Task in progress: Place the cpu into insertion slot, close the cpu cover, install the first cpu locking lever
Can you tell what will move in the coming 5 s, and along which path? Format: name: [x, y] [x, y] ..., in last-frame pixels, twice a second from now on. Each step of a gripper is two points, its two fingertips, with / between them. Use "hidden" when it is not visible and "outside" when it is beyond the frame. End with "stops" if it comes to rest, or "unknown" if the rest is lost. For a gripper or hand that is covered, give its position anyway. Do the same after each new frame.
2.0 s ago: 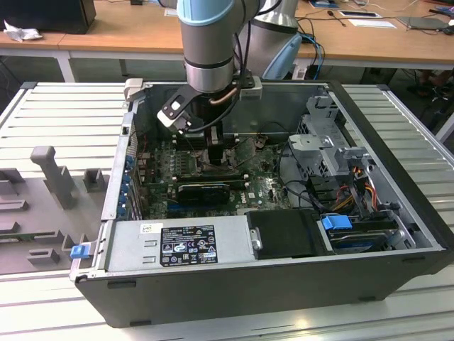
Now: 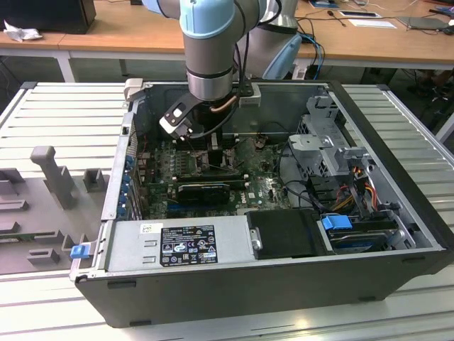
gripper: [215, 170]/[214, 156] [215, 170]/[214, 156] [215, 171]/[213, 154] [215, 168]/[214, 152] [215, 162]/[214, 155] [215, 158]/[215, 158] stops

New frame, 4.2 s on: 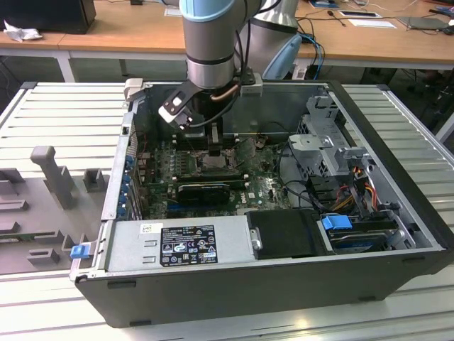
gripper: [215, 156]/[215, 156] [215, 155]/[215, 155] [215, 155]/[215, 154] [215, 153]/[215, 153] [215, 152]/[215, 152] [215, 150]/[215, 150] [215, 146]/[215, 146] [216, 144]/[216, 143] [219, 144]/[219, 144] [221, 144]/[221, 144] [222, 144]/[222, 144]

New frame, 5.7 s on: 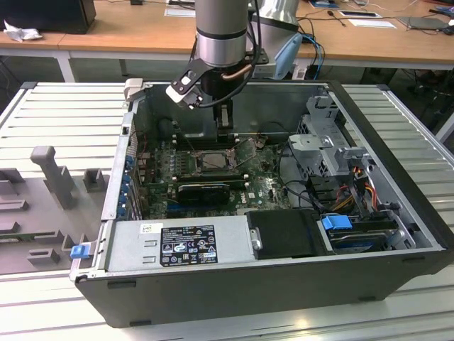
gripper: [222, 143]/[222, 143] [223, 142]/[223, 142] [224, 142]/[224, 142] [225, 141]/[225, 141] [226, 140]/[226, 140] [228, 140]/[228, 140] [229, 137]/[229, 137] [232, 136]/[232, 136] [233, 136]/[233, 136] stops

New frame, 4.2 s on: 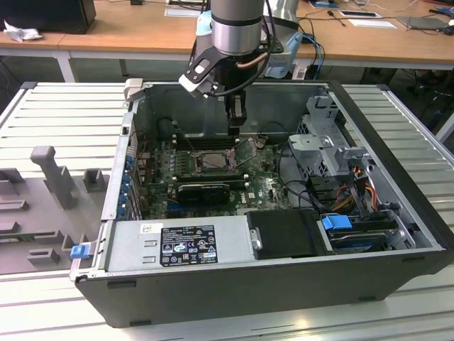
gripper: [233, 135]/[233, 135] [234, 134]/[234, 134] [238, 134]/[238, 134] [244, 134]/[243, 134] [245, 134]/[245, 134] [246, 134]/[246, 134] [247, 134]/[247, 134] [248, 134]/[248, 134] [250, 134]/[250, 134] stops

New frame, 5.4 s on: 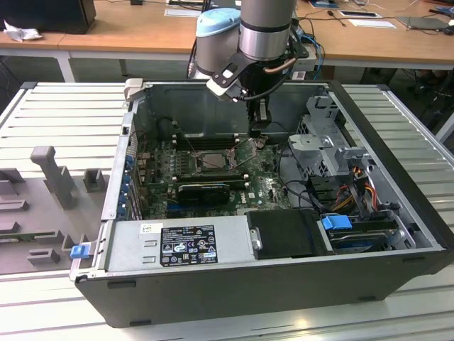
metal CPU cover frame: [243, 152] [243, 152] [243, 152] [243, 152] [243, 152] [243, 151] [241, 151] [239, 150] [236, 150] [234, 149] [232, 149]
gripper: [254, 138]/[254, 138] [257, 142]/[257, 142] [261, 143]/[261, 143] [265, 145]/[265, 144] [264, 148]/[264, 148] [262, 149]/[262, 148] [258, 149]/[258, 148] [252, 149]/[252, 148] [246, 149]/[246, 149] [243, 149]/[243, 149] [242, 149]/[242, 149]

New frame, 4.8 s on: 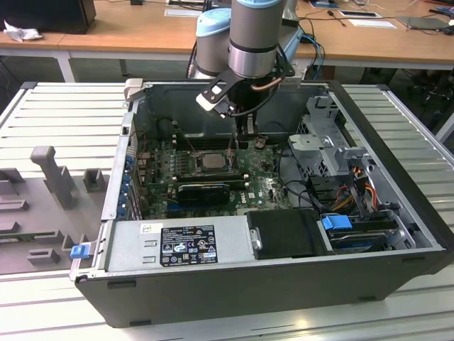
metal CPU cover frame: [233, 149] [232, 149] [231, 149] [231, 149] [231, 149] [230, 149] [226, 150] [223, 152] [220, 155] [216, 159] [214, 161]

